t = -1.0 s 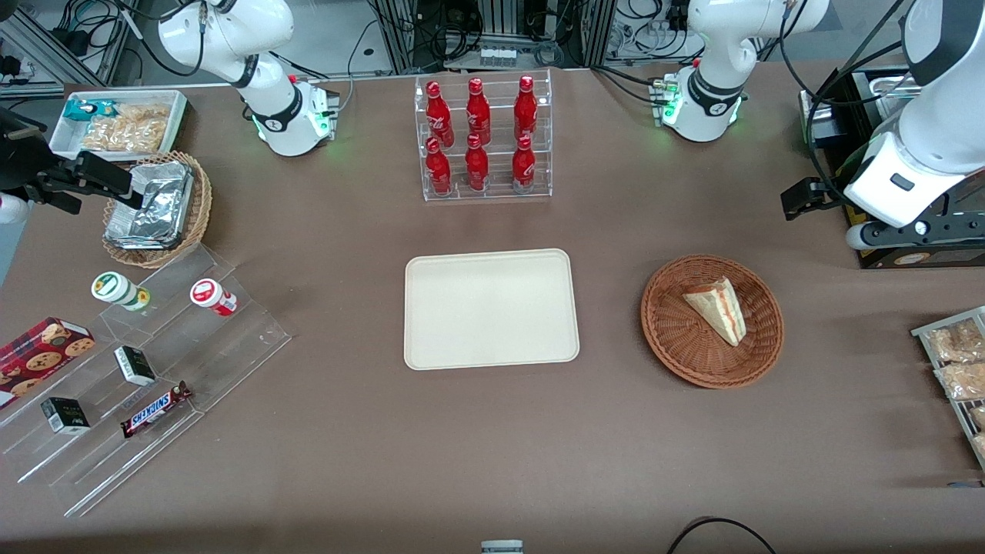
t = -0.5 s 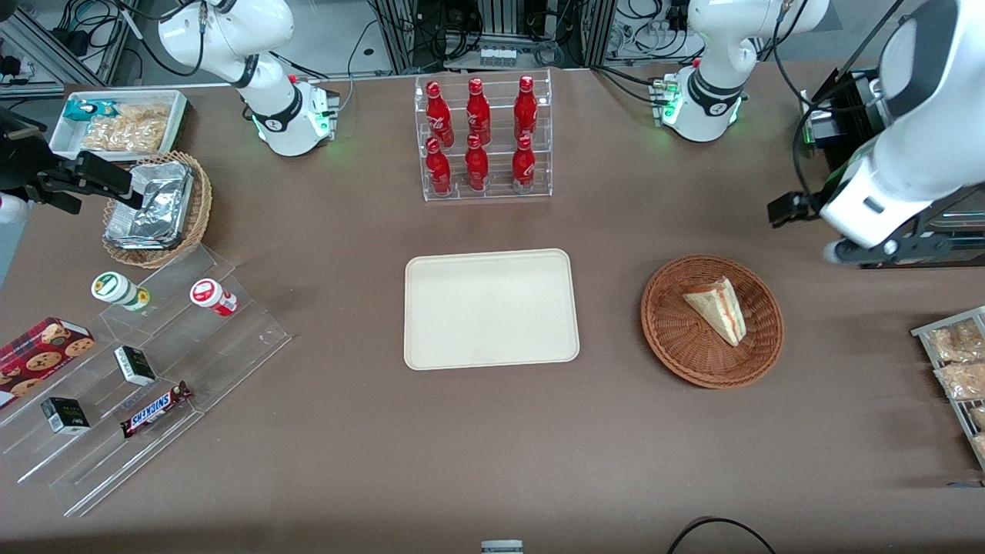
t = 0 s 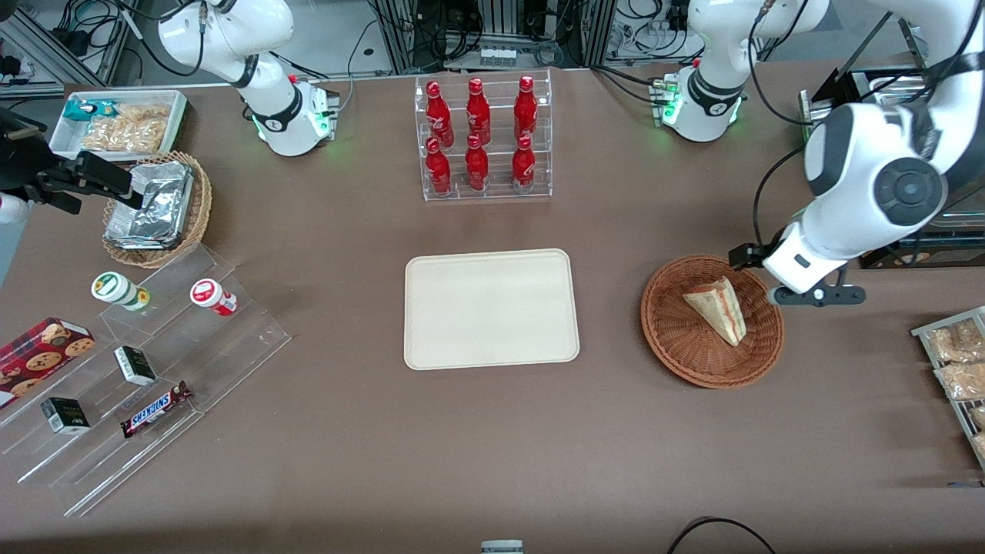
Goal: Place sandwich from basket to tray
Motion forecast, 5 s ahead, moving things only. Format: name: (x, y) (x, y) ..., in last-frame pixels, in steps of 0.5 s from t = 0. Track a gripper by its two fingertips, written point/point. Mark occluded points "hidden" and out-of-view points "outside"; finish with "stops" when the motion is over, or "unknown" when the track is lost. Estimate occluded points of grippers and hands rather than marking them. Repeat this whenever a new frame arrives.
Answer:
triangular sandwich: (717, 308) (717, 308) (717, 308) (717, 308) (717, 308) (716, 300) (666, 298) (596, 302) (537, 306) (499, 308) (496, 309)
gripper: (738, 267)/(789, 266) (722, 283)/(766, 276) (719, 300)/(749, 272) (712, 312)/(734, 281) (708, 310)/(723, 286) (717, 287)/(723, 281) (667, 278)/(674, 275) (586, 285)/(592, 283) (522, 291)/(529, 289) (496, 290)/(502, 289) (485, 296)/(505, 290)

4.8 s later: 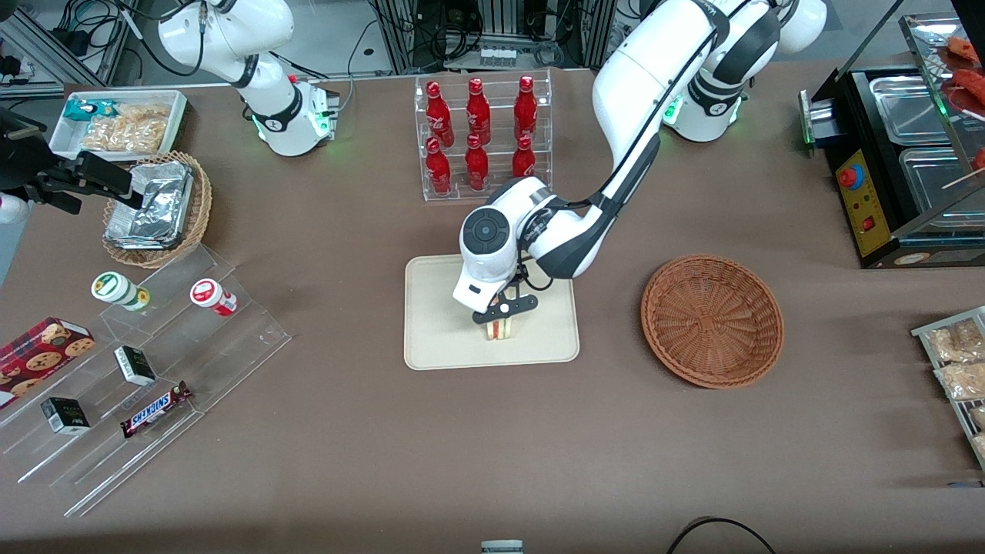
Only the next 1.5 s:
gripper: (493, 293)/(502, 290) (478, 291)/(517, 278) (541, 281)/(585, 260) (616, 298)/(664, 281)

